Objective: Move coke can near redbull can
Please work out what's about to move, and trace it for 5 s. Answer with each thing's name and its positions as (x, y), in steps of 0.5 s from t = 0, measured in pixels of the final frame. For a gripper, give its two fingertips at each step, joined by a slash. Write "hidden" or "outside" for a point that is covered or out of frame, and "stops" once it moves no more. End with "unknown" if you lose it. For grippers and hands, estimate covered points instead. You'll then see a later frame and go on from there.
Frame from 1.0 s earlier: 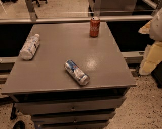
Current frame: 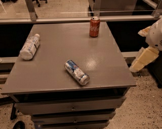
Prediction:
yellow-fingered robot gripper: (131, 70)/(139, 33) (127, 63)/(140, 33) (118, 54)/(134, 28) (110, 46)/(127, 24) (108, 46)/(126, 25) (97, 44)/(115, 28) (88, 41)/(106, 29) (86, 37)/(103, 24) (84, 32)/(98, 21) (87, 31)/(94, 25) (88, 32)/(95, 26)

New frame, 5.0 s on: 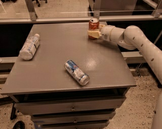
red coke can: (94, 29) (93, 28) (94, 32) (95, 38) (98, 47) (100, 53) (101, 58) (99, 62) (98, 64) (98, 64) (98, 66)
yellow-fingered robot gripper: (88, 32)/(95, 26) (87, 33)/(95, 25) (87, 36)/(95, 29) (89, 44)/(96, 35) (92, 53)/(98, 42) (95, 61)/(100, 48) (97, 67)/(100, 51) (96, 71)/(99, 55) (94, 73)/(97, 57) (95, 74)/(95, 55) (99, 80)/(91, 53)

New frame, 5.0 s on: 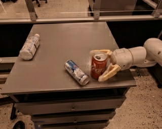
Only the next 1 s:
yellow-fingered robot gripper: (99, 80)/(91, 53) (108, 81)/(98, 48) (117, 74)/(112, 44)

